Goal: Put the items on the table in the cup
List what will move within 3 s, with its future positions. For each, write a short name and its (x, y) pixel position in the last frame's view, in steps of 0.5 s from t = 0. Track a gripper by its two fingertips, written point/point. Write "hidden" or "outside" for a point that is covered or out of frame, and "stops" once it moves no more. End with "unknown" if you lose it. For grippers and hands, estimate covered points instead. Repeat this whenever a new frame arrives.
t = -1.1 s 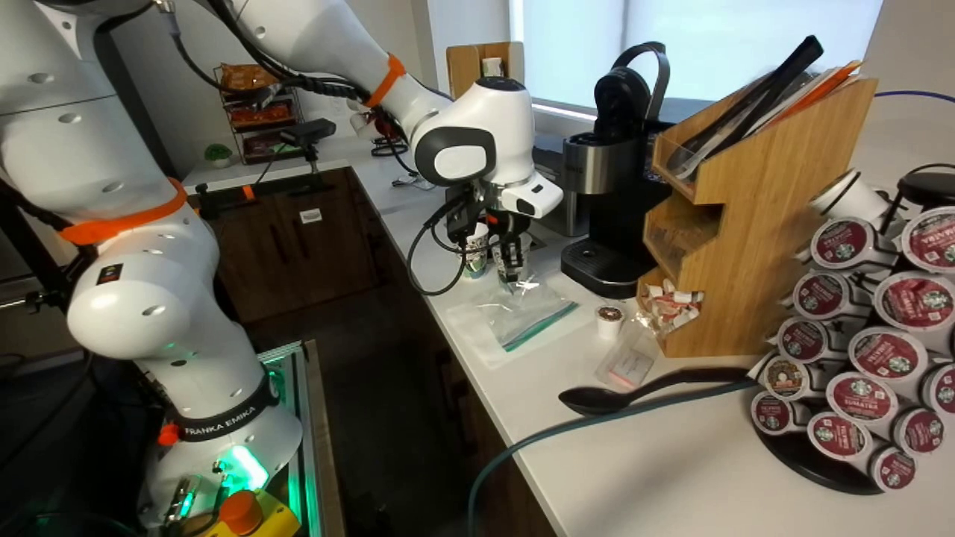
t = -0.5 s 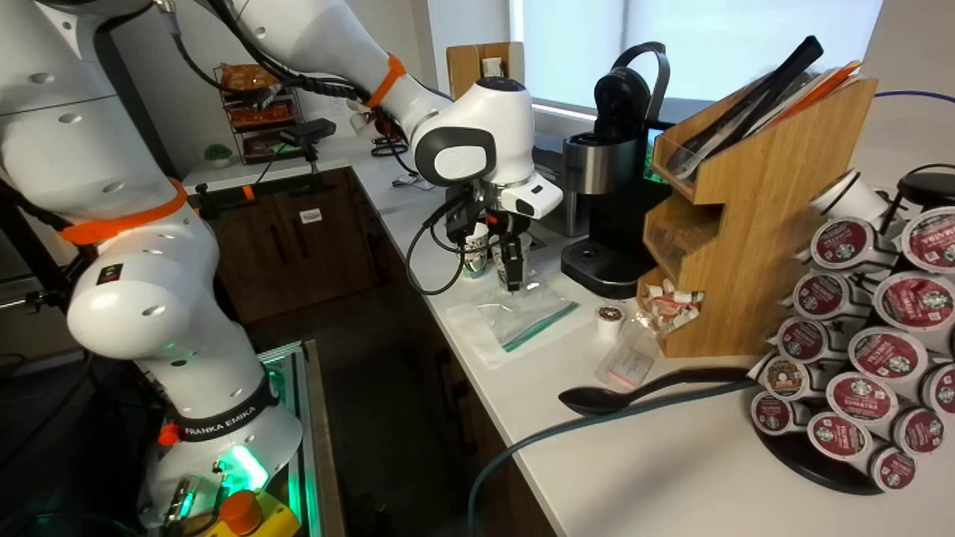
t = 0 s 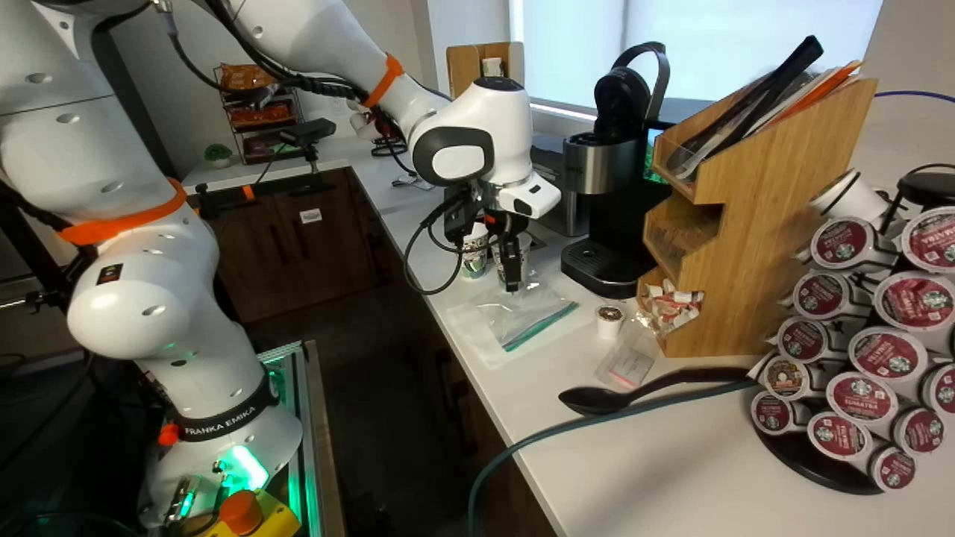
thin black stirrer: (518, 298) (514, 296) (513, 293) (519, 272) (552, 284) (604, 340) (636, 370)
gripper: (512, 291)/(507, 266) (505, 287)/(502, 271) (503, 280)/(503, 279) (511, 260)/(511, 259) (537, 260)/(537, 258) (591, 330)/(591, 328) (622, 348)/(622, 347)

